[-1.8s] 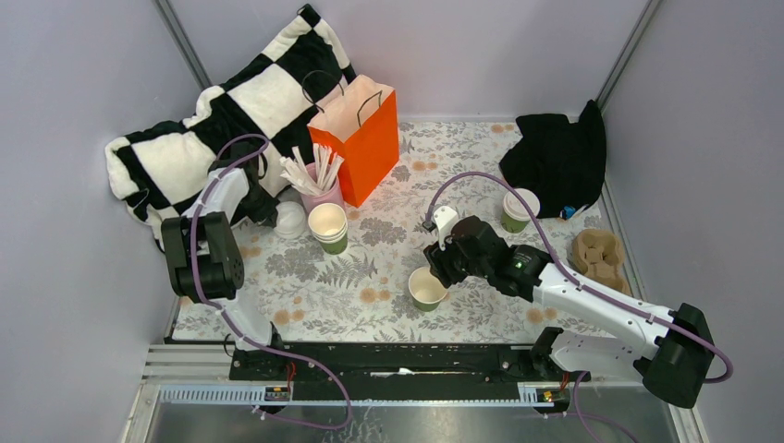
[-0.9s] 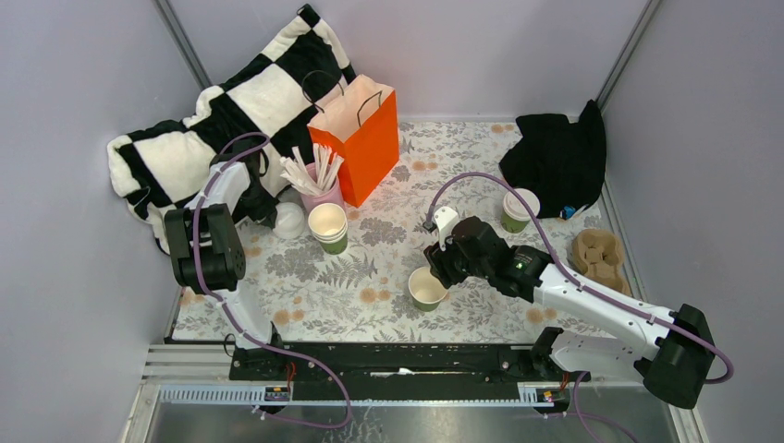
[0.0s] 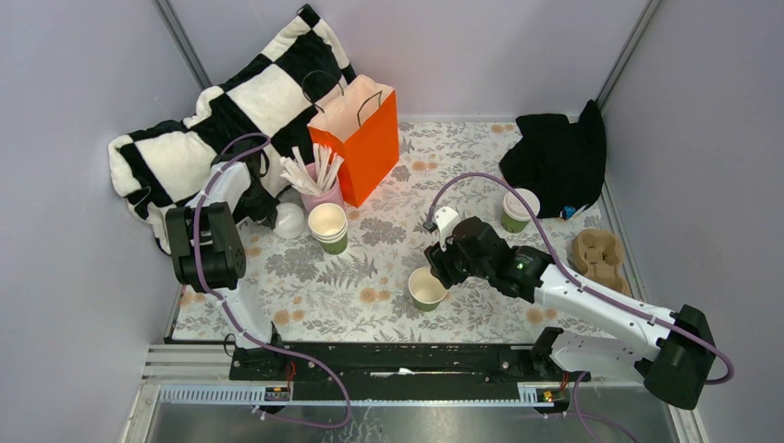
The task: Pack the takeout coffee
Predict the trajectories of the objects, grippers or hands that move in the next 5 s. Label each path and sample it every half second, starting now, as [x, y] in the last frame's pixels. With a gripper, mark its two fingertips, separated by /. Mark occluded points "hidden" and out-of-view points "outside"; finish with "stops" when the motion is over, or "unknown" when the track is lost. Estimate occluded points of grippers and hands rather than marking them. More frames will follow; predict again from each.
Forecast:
white plastic cup lid: [288, 218] [287, 217] [285, 217] [284, 217] [300, 184] [315, 150] [335, 121] [361, 130] [386, 140] [370, 140] [389, 143]
robot's left gripper: [272, 228]/[272, 228] [272, 228]/[272, 228] [271, 226]/[271, 226] [265, 222]/[265, 222] [243, 218]/[243, 218] [248, 178]/[248, 178] [326, 131]/[326, 131] [370, 140]/[370, 140] [378, 144]/[378, 144] stops
robot's right gripper: [432, 271]/[445, 258] [432, 271]/[445, 258] [432, 271]/[445, 258] [432, 271]/[445, 258] [433, 268]/[448, 254] [416, 240]/[437, 227] [407, 165]/[429, 161] [396, 120]/[391, 134] [397, 130]/[390, 146] [399, 129]/[389, 147] [394, 138]/[392, 154]

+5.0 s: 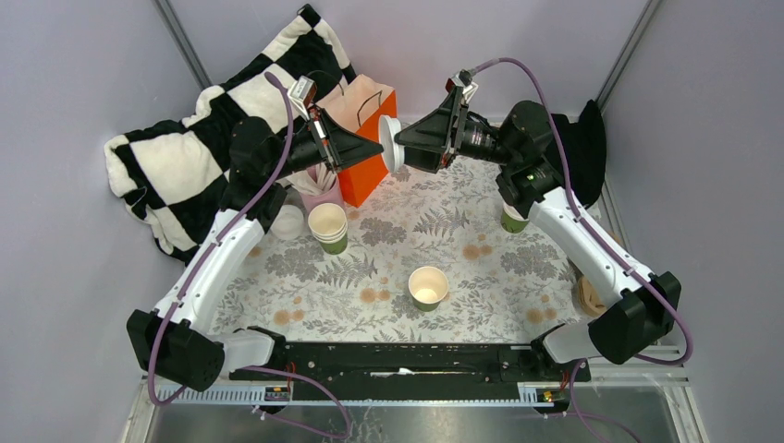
white plastic cup lid: [391, 143] [392, 143] [392, 144] [404, 169] hidden hidden hidden hidden hidden hidden [429, 284]
robot's left gripper: [383, 145]/[383, 145] [384, 146]/[384, 146] [384, 147]/[384, 146] [366, 168]/[373, 158] [372, 234]/[387, 220] [369, 256]/[389, 240] [368, 259]/[390, 244] stops
robot's right gripper: [394, 137]/[392, 154] [394, 137]/[392, 154] [395, 137]/[391, 154] [398, 152]/[401, 166] [409, 275]/[433, 259] [423, 302]/[447, 278] [420, 296]/[446, 272] [419, 297]/[446, 272] [418, 297]/[445, 272] [417, 297]/[444, 271] [414, 289]/[443, 263]

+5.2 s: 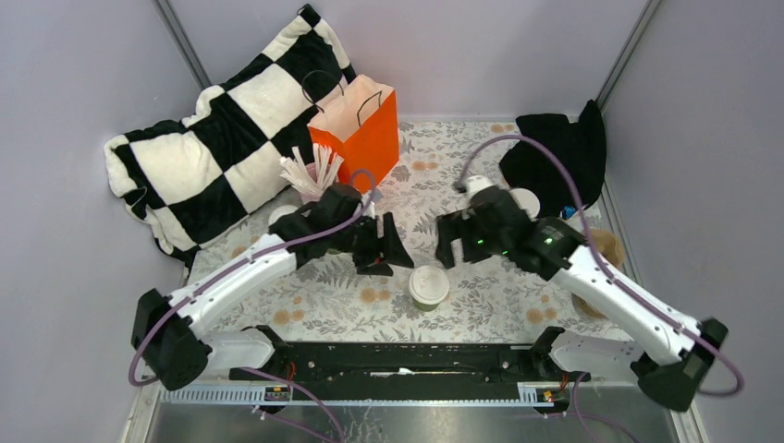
robot's left gripper: [394, 271]/[413, 263] [401, 285]/[410, 281] [402, 289]/[409, 285] [401, 289]/[410, 286] [402, 289]/[411, 285] [391, 298]/[400, 295] [391, 284]/[411, 279] [399, 282]/[413, 278] [400, 283]/[412, 280] stops
robot's right gripper: [435, 256]/[467, 244] [436, 276]/[455, 275] [435, 277]/[453, 276] [434, 277]/[451, 277] [435, 278]/[451, 277] [437, 282]/[452, 284] [435, 277]/[451, 280] [435, 277]/[450, 280] [435, 279]/[450, 282] [436, 277]/[453, 282] [455, 266]/[467, 272]

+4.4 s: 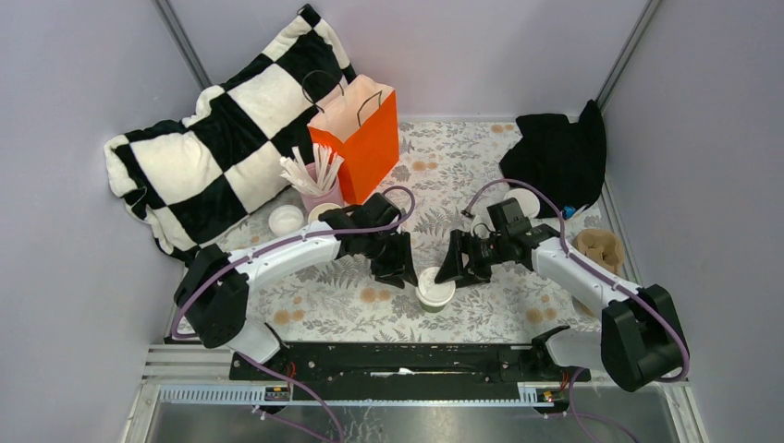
robot's right gripper: [436, 280]/[453, 285] [454, 264]/[466, 270] [456, 276]/[466, 281] [454, 280]/[463, 284] [456, 281]/[463, 284] [457, 278]/[466, 282] [456, 257]/[474, 262] [447, 266]/[463, 272] [443, 270]/[458, 276] [440, 278]/[453, 284] [439, 276]/[454, 282]

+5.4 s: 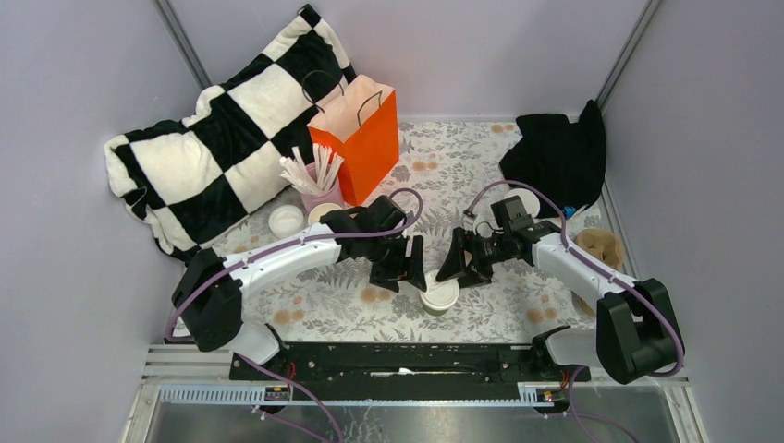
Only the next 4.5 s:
robot's left gripper: [400, 290]/[426, 289] [406, 295]/[429, 294] [406, 294]/[429, 293] [405, 295]/[428, 294] [403, 288]/[430, 288] [404, 289]/[428, 289] [403, 295]/[424, 295] [405, 296]/[425, 296] [404, 283]/[428, 284] [369, 250]/[401, 249]
robot's right gripper: [437, 279]/[453, 286] [438, 288]/[452, 294] [437, 295]/[454, 302] [437, 304]/[451, 312] [436, 300]/[452, 307] [437, 303]/[451, 310] [436, 304]/[449, 311] [437, 303]/[449, 310] [440, 288]/[463, 295] [429, 278]/[462, 269]

